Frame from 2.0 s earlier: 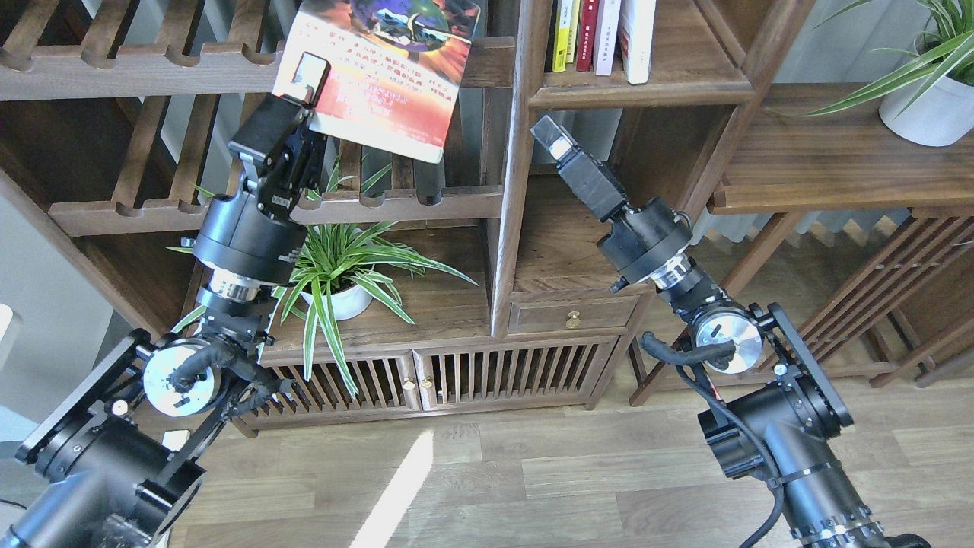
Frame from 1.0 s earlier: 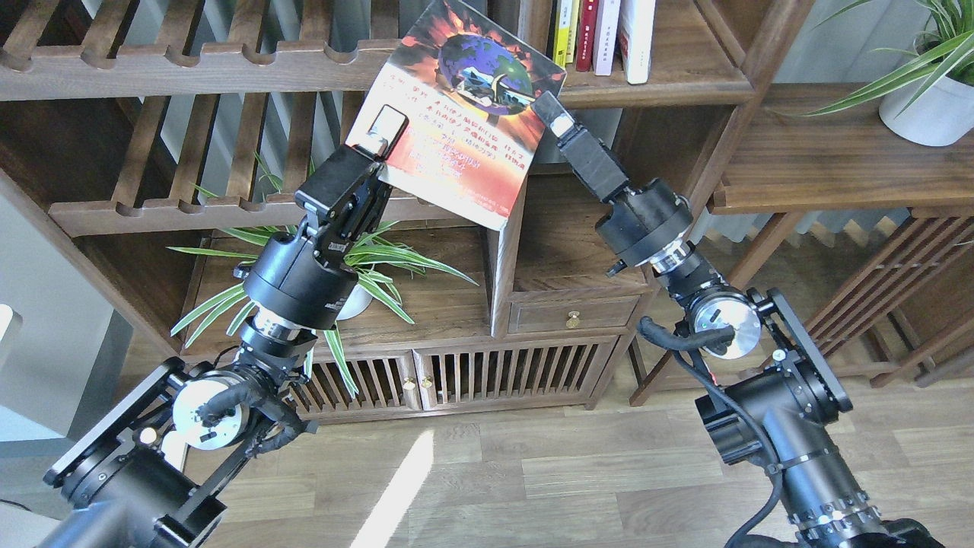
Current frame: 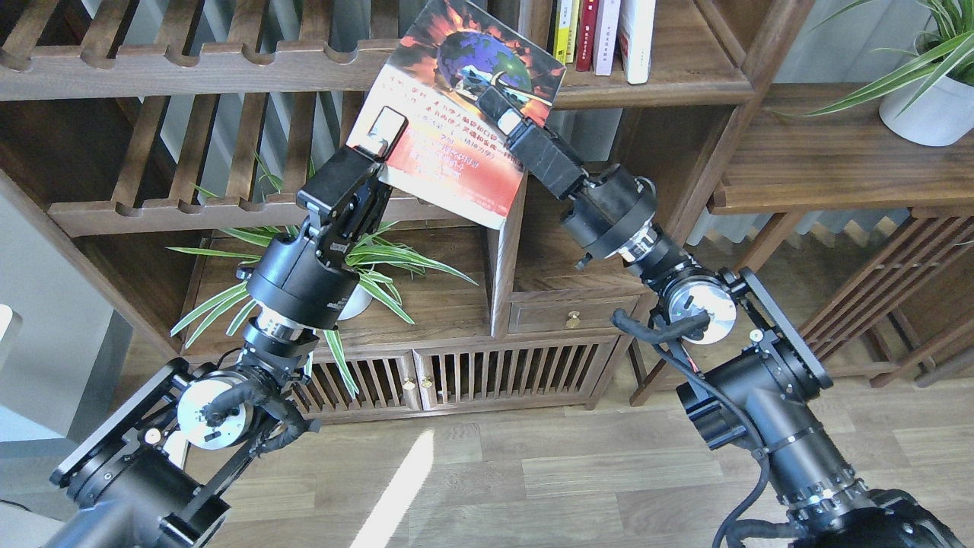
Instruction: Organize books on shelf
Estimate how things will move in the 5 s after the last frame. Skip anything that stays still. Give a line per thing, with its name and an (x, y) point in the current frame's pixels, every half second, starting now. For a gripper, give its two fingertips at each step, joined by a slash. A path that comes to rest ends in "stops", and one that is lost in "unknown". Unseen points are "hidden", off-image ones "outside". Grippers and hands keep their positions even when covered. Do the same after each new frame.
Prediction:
red book with globe cover: (460, 114) (447, 102) (447, 85) (450, 87) (413, 88) (405, 101) (410, 116) (398, 122) (393, 122) (399, 129) (396, 132)
robot's left gripper: (416, 115)/(424, 120) (396, 143)/(411, 152) (396, 116)/(404, 121) (415, 137)/(418, 139) (367, 127)/(368, 128) (363, 137)/(363, 137) (364, 151)/(364, 151) (350, 152)/(350, 152) (346, 150)/(346, 150) (353, 159)/(353, 159) (353, 172)/(353, 172)
robot's right gripper: (524, 60)/(469, 121) (519, 14)/(458, 81) (483, 38)/(428, 107) (480, 42)/(426, 110) (466, 55)/(415, 124) (457, 65)/(407, 135) (434, 89)/(389, 159) (433, 92)/(389, 162) (432, 89)/(393, 148) (427, 95)/(393, 147) (421, 93)/(393, 134)

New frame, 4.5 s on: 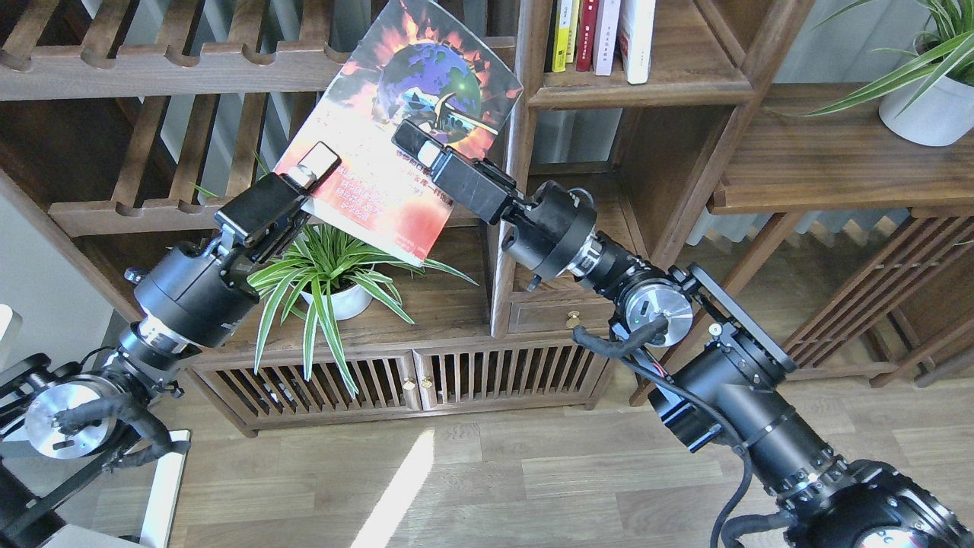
red book with globe cover: (399, 129) (396, 132) (397, 131) (396, 131) (396, 131) (395, 133) (432, 127) (547, 111) (606, 123) (675, 119) (731, 75)
robot's left gripper: (353, 160)/(353, 160) (353, 172)/(353, 172) (348, 169)/(352, 173) (313, 134)/(354, 171) (283, 118)/(343, 171) (224, 161)/(297, 214) (152, 172)/(231, 214) (126, 192)/(204, 228) (116, 199)/(193, 233) (118, 204)/(195, 238) (124, 209)/(200, 243)
robot's right gripper: (427, 95)/(393, 147) (421, 93)/(393, 134) (411, 106)/(400, 121) (404, 118)/(401, 122) (401, 116)/(398, 120) (397, 125)/(396, 126) (399, 124)/(399, 124) (552, 106)/(552, 106) (622, 123)/(622, 123) (686, 115)/(686, 116) (729, 38)/(729, 38)

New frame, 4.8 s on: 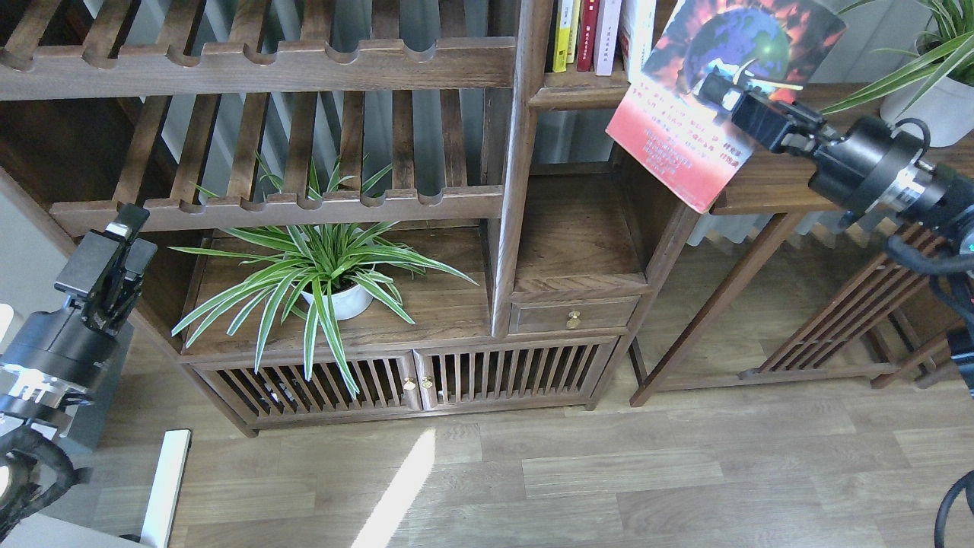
red book with globe cover: (726, 85) (743, 52) (760, 18) (768, 0) (762, 0) (757, 0) (744, 0) (735, 0) (726, 0) (709, 0) (689, 0)
robot's left gripper: (122, 208)/(198, 242) (125, 210)/(201, 244) (126, 209)/(201, 243) (127, 209)/(202, 243) (123, 206)/(199, 240) (123, 207)/(199, 241) (127, 209)/(202, 243) (126, 210)/(201, 243) (127, 211)/(203, 244) (130, 221)/(206, 254) (130, 228)/(206, 260)
robot's right gripper: (715, 71)/(714, 72) outside outside outside outside outside outside outside outside outside outside

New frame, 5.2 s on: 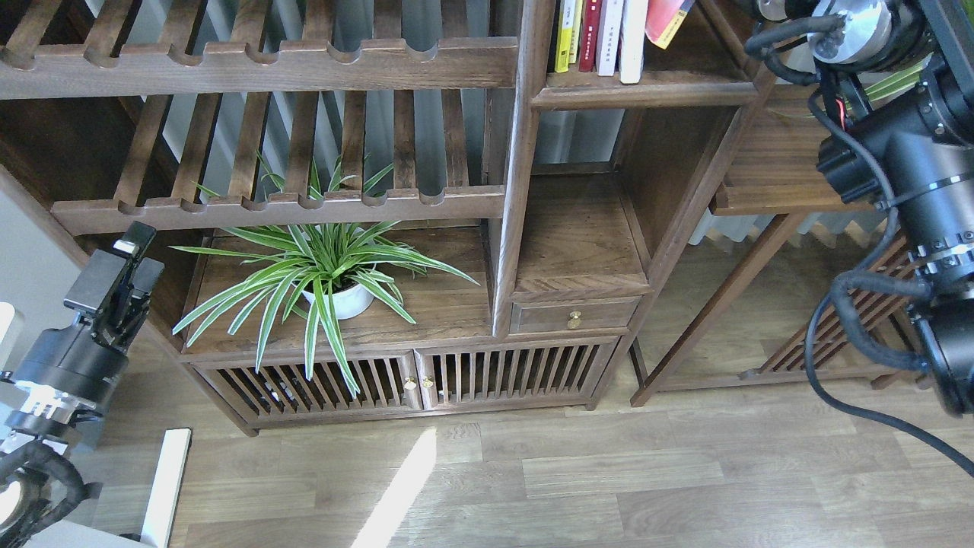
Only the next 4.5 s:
red book with globe cover: (680, 0) (682, 0) (667, 0) (670, 7) (688, 18) stops
robot's left gripper: (129, 228)/(205, 260) (129, 229)/(205, 261) (126, 233)/(202, 265) (122, 242)/(199, 273) (125, 245)/(201, 276) (126, 245)/(202, 275) (129, 216)/(206, 248) (184, 85)/(266, 126) outside/(426, 44) (376, 1)/(459, 64)
robot's right gripper: outside outside outside outside outside outside outside outside/(628, 19) (663, 4)/(594, 73) outside/(573, 60)

